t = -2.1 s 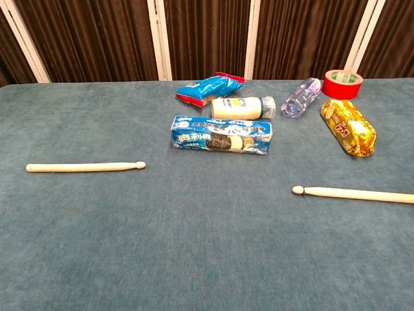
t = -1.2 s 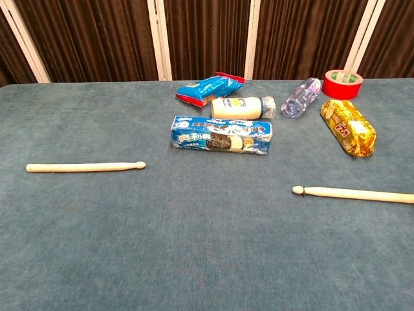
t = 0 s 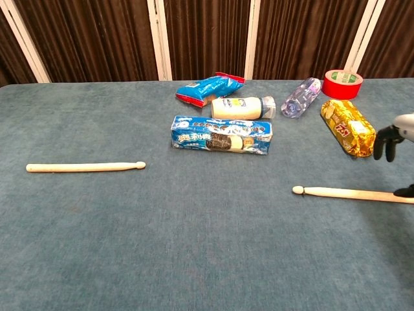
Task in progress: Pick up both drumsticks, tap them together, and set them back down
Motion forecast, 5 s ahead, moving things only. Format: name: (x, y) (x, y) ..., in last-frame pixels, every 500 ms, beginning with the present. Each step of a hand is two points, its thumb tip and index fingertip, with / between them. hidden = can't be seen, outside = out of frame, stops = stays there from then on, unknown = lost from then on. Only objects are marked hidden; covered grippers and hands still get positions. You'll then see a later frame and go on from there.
right robot hand: (395, 193)/(390, 161) (385, 200)/(376, 174) (382, 198)/(375, 175) (386, 199)/(381, 182) (386, 202)/(382, 186) (391, 202)/(389, 188) (390, 203)/(389, 190) (389, 203)/(389, 192) (388, 204)/(388, 193) (387, 204)/(387, 193) (382, 200)/(383, 189)

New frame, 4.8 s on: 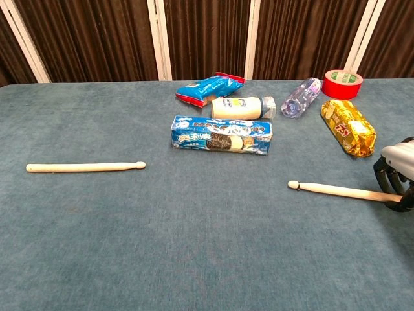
wooden drumstick with black band: (356, 193) (349, 185) (340, 168) (330, 123) (303, 82) (297, 70) (298, 66) (310, 69) (322, 69) (332, 65) (332, 67)
left robot hand: outside outside outside outside outside (2, 157)/(2, 136) (10, 166)/(12, 145) (22, 169)/(21, 150) (42, 174)/(41, 155) (56, 178)/(51, 165) (62, 179)/(56, 167)
right robot hand: (386, 203)/(386, 192) (378, 195)/(378, 183) (367, 182)/(367, 170) (362, 143)/(363, 129) (338, 105)/(340, 92) (331, 91)/(334, 78) (332, 86)/(334, 73) (345, 89)/(347, 76) (354, 89)/(358, 76) (365, 85)/(367, 72) (365, 86)/(367, 73)

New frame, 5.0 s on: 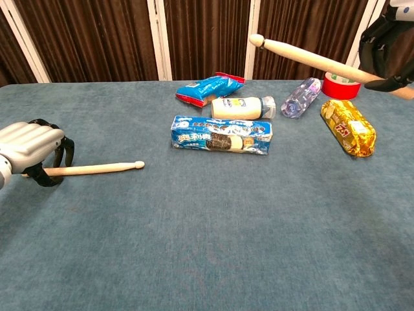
plain wooden drumstick: (83, 170) (82, 170) (82, 170) (78, 170) (77, 166) (79, 159) (81, 147) (90, 122) (106, 86) (139, 51) (157, 43)
wooden drumstick with black band: (332, 67) (334, 68) (337, 67) (337, 66) (337, 65) (338, 64) (338, 63) (339, 58) (344, 52) (328, 31) (282, 20)
left robot hand: (62, 179)/(56, 167) (60, 179)/(53, 169) (60, 180)/(52, 170) (53, 179)/(44, 169) (52, 174)/(42, 164) (53, 168)/(43, 158) (56, 157)/(46, 146) (70, 133)/(60, 122) (85, 105)/(74, 95) (114, 88)/(104, 78) (133, 82)/(123, 73)
right robot hand: (365, 86)/(367, 73) (366, 86)/(368, 74) (369, 85)/(371, 72) (369, 83)/(371, 71) (369, 82)/(371, 70) (370, 81)/(371, 69) (370, 80)/(372, 67) (369, 75)/(372, 62) (373, 70)/(377, 56) (360, 52)/(364, 38) (316, 42)/(321, 28)

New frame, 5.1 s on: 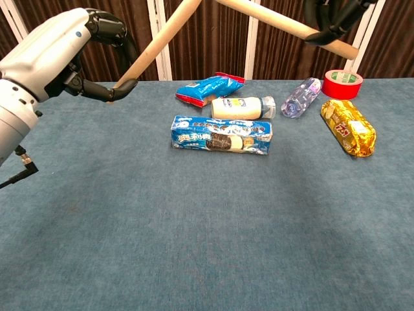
plain wooden drumstick: (159, 42) (179, 49) (199, 43) (191, 35) (199, 33) (195, 29) (190, 26) (184, 27) (88, 41) (52, 117) (86, 155)
wooden drumstick with black band: (272, 18) (257, 17) (264, 16) (263, 9) (259, 0) (265, 0) (270, 7) (286, 8) (320, 43) (353, 115) (356, 131)
left robot hand: (136, 82)/(125, 73) (155, 89)/(145, 80) (182, 80)/(171, 74) (176, 67)/(164, 62) (184, 66)/(171, 61) (183, 60)/(171, 54) (180, 54)/(167, 49) (169, 60)/(157, 52) (67, 71)/(58, 60) (24, 133)/(15, 122) (61, 164)/(54, 153)
right robot hand: (305, 40)/(310, 27) (287, 39)/(292, 25) (293, 36)/(299, 23) (290, 30)/(295, 16) (283, 19)/(289, 4) (287, 18)/(292, 3) (291, 24)/(297, 10) (309, 25)/(315, 10) (350, 60)/(353, 45) (390, 128)/(389, 115) (389, 143)/(389, 130)

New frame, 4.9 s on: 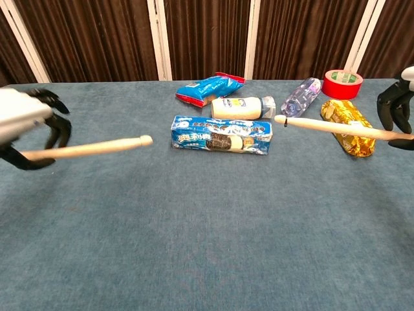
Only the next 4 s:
plain wooden drumstick: (80, 150) (113, 175) (115, 183) (116, 188) stops
wooden drumstick with black band: (355, 130) (359, 132) (360, 131) (364, 136) (369, 152) (369, 173) (367, 183) (368, 188) (368, 189)
left robot hand: (54, 160)/(48, 149) (85, 182)/(79, 171) (84, 189)/(86, 174) (70, 155)/(80, 126) (50, 98)/(66, 51) outside (0, 81)/(8, 36) outside outside
right robot hand: (389, 143)/(388, 130) (392, 143)/(392, 131) (394, 143)/(394, 130) (397, 147)/(397, 135) (402, 163)/(402, 150) (406, 182)/(401, 168) (412, 190)/(397, 172) outside outside

